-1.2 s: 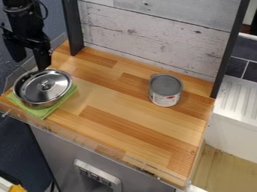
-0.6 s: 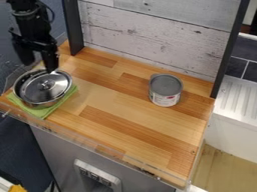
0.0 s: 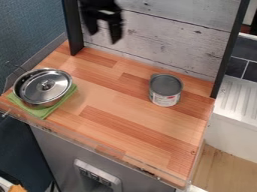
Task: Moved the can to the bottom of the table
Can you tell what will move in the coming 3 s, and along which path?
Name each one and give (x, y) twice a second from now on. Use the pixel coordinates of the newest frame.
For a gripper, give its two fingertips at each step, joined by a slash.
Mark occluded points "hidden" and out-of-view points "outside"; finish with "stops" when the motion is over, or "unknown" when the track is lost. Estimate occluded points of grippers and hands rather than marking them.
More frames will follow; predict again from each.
gray can with white label: (165, 90) (165, 90) (165, 90) (165, 91) (161, 95) (150, 112) (147, 117)
black robot gripper: (93, 34)/(114, 43) (144, 51)/(170, 62) (159, 60)/(184, 70) (168, 70)/(194, 80) (155, 86)/(179, 97) (143, 95)/(168, 106) (137, 100)/(161, 111)

